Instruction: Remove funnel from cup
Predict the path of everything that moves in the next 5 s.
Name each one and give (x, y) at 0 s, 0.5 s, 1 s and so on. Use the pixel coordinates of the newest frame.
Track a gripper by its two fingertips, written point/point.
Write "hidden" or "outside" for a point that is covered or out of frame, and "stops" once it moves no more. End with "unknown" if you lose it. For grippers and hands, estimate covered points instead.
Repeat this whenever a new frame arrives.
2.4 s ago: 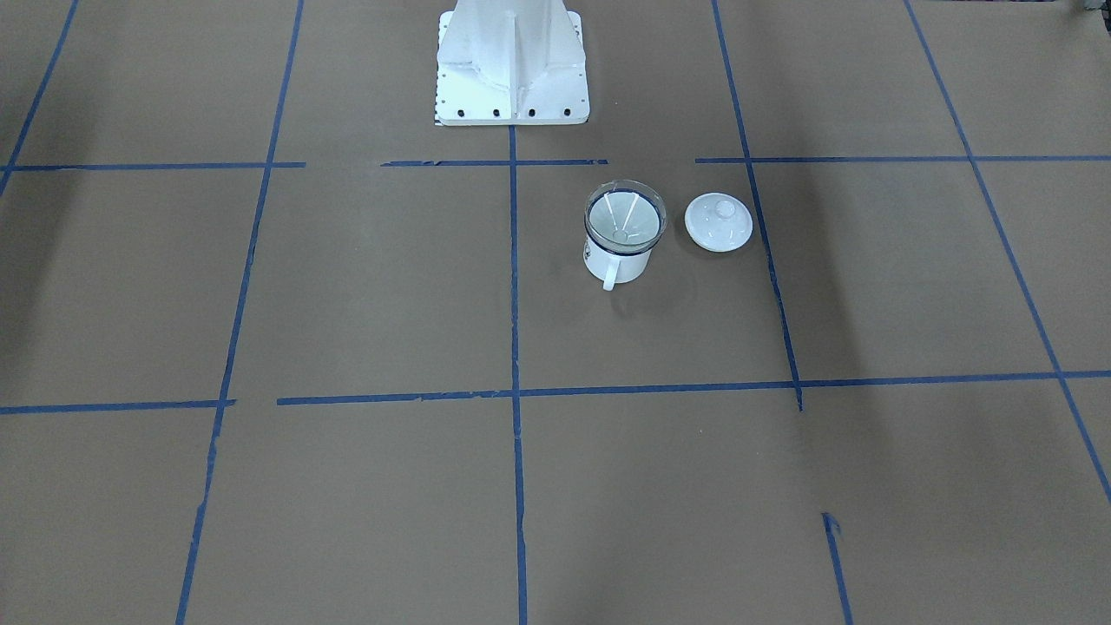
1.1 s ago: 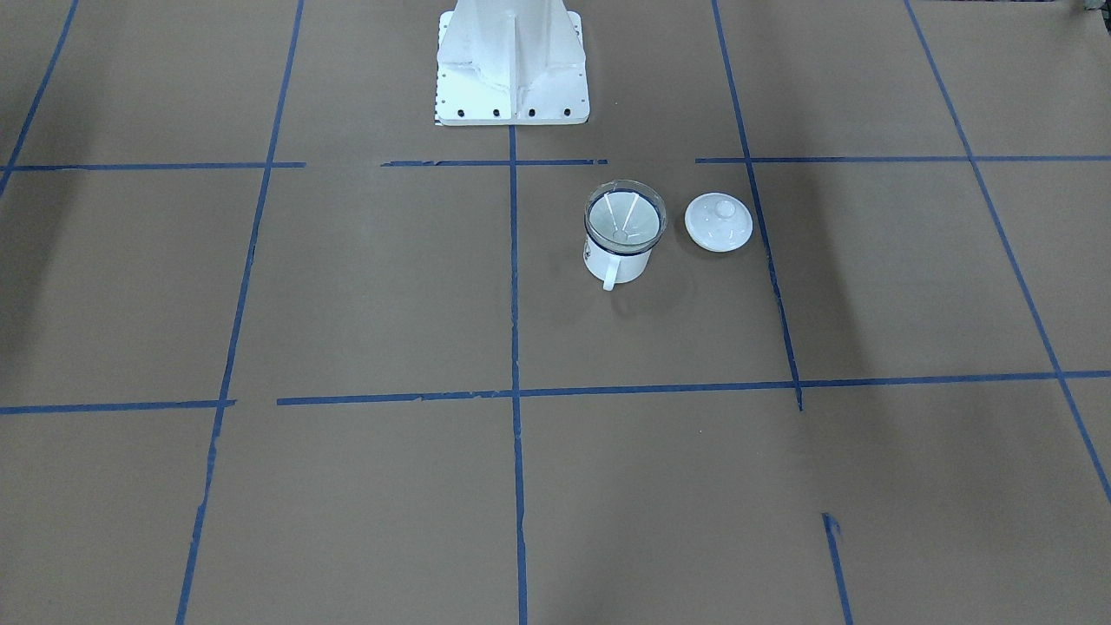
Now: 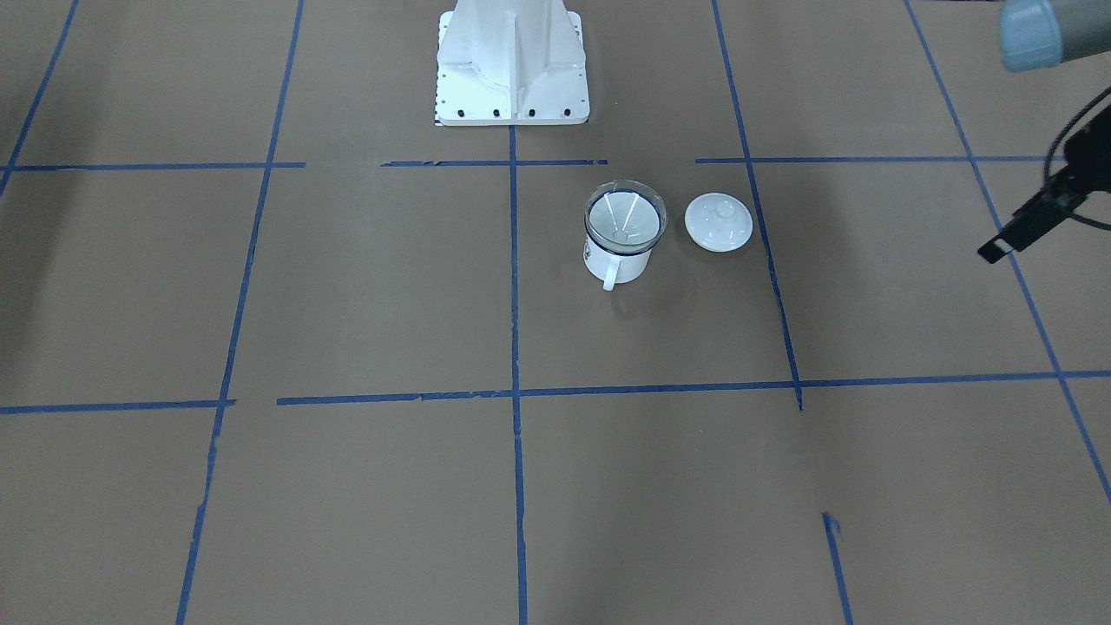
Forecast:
clear funnel: (625, 217) (625, 217) (625, 217) (625, 217) (625, 217) (625, 217) (626, 216) (633, 212) (663, 201) (687, 289) (712, 378)
robot's left gripper: (1032, 216)/(999, 248) (810, 232)/(790, 281) (672, 211)/(654, 265) (632, 221)/(616, 274) (625, 214)/(610, 263) (627, 222)/(615, 259) (622, 234)/(616, 254) (615, 241)/(615, 243) (648, 230)/(647, 232) (666, 328)/(665, 329) (712, 429)/(711, 431)

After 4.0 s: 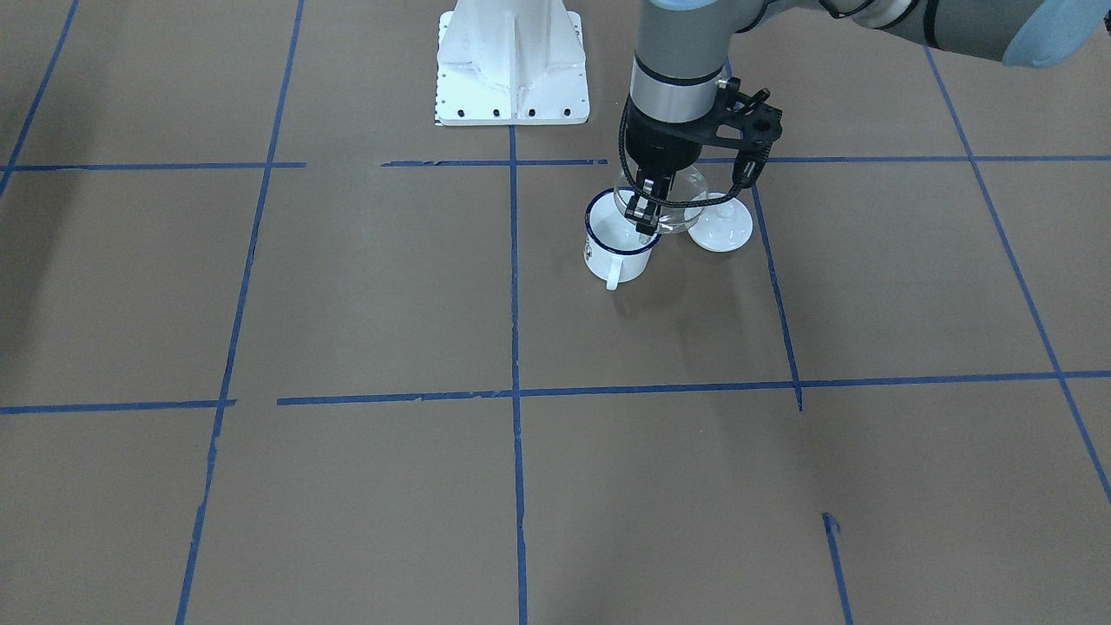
clear funnel: (661, 196) (686, 285) (710, 373) (721, 424) (715, 429) (709, 434) (702, 443) (686, 420) (670, 396) stops
robot's left gripper: (646, 228)/(645, 230) (665, 320)/(664, 321) (709, 429)/(709, 430) (722, 424)/(721, 425) (718, 432)/(718, 432) (711, 437)/(711, 438) (706, 446)/(706, 447) (695, 392)/(687, 406) (723, 321)/(704, 346) (758, 280)/(733, 313) (755, 207)/(725, 239)

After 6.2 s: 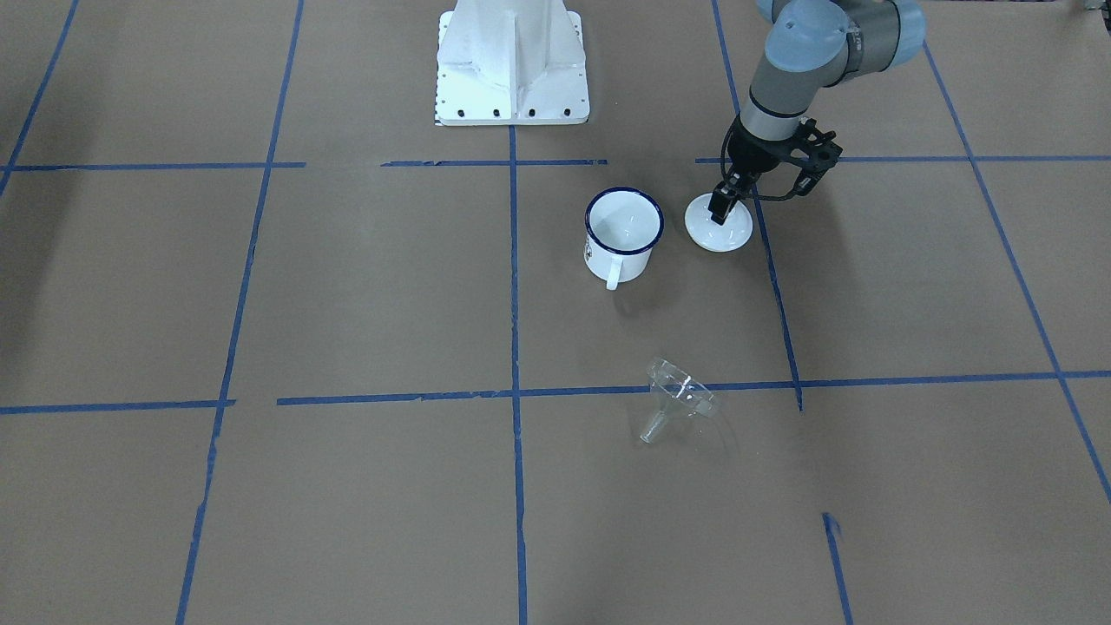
white round lid: (719, 222) (707, 211) (696, 200) (678, 197) (654, 202) (629, 208) (625, 211) stops
robot's left gripper: (739, 195)/(716, 221) (727, 203)/(715, 216) (732, 182)/(721, 196) (674, 179)/(661, 193) (645, 184)/(631, 199) (639, 189)/(625, 204) (637, 194)/(623, 209) (634, 194)/(620, 209) (636, 192)/(618, 210) (676, 184)/(628, 218) (882, 220)/(819, 243)

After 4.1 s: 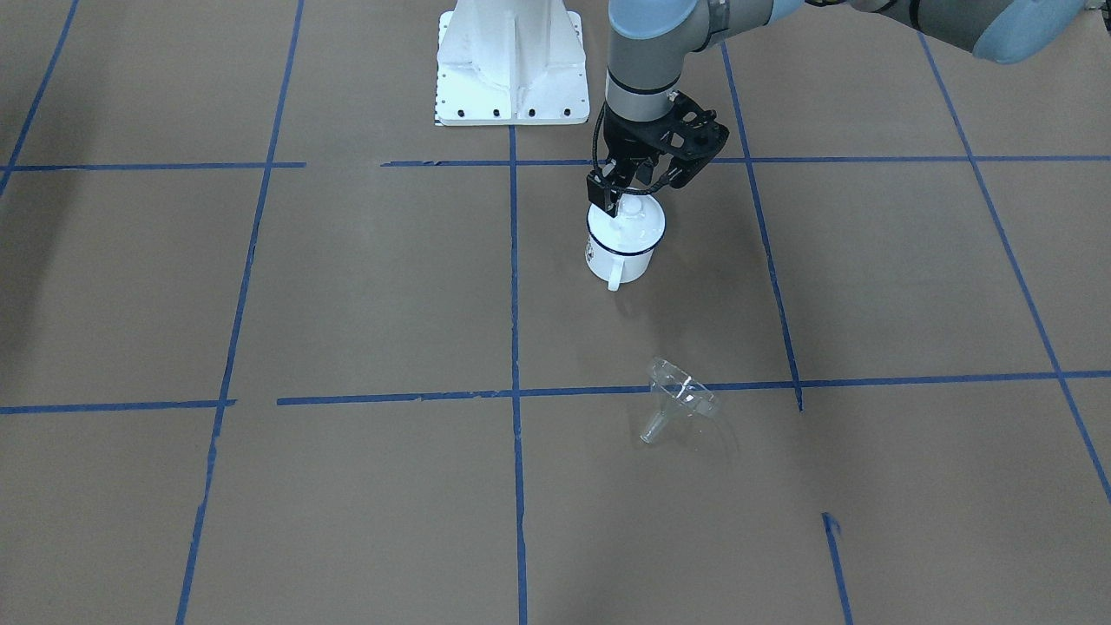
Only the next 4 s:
robot's left gripper: (640, 187)/(614, 212) (709, 194)/(657, 225) (937, 222)/(871, 242) outside/(1096, 214) outside outside outside outside outside

